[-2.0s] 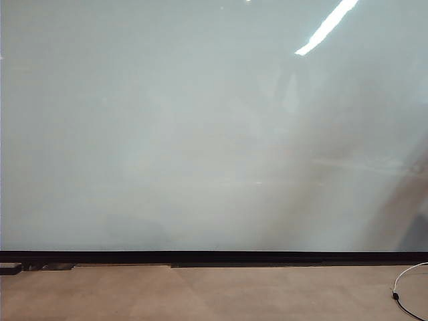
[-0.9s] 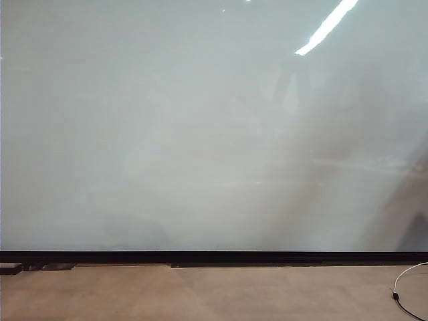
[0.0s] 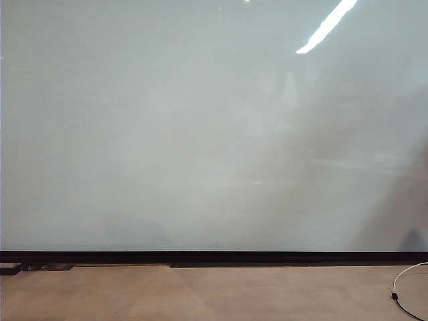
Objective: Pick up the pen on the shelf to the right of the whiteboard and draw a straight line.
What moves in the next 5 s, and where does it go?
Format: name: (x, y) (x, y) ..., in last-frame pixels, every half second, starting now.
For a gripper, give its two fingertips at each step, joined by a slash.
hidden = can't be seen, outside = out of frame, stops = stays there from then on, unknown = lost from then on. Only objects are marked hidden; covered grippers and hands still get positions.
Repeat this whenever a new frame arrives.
white marker pen: hidden hidden hidden (334, 121) (238, 117) (212, 125) (190, 134) (190, 139) (193, 138) (215, 140) (262, 136)
robot's right gripper: outside outside outside (345, 118)/(350, 119) (250, 114)/(254, 115) (212, 135)/(216, 136) (203, 130)/(207, 131) (206, 138)/(210, 139) (210, 135)/(214, 136) (226, 138)/(230, 138) (273, 132)/(277, 133)

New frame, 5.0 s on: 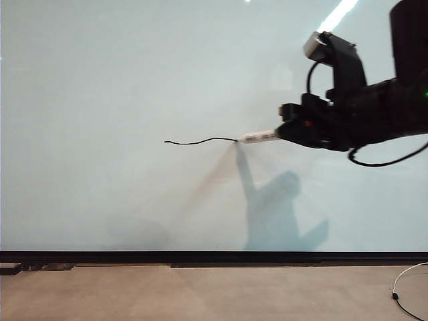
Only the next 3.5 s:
white marker pen: (264, 136) (336, 130) (357, 119) (400, 106) (427, 98) hidden hidden hidden
robot's right gripper: (276, 132)/(280, 133) (350, 126)/(355, 127) (363, 119)/(367, 120) (417, 98)/(422, 98) outside outside outside outside

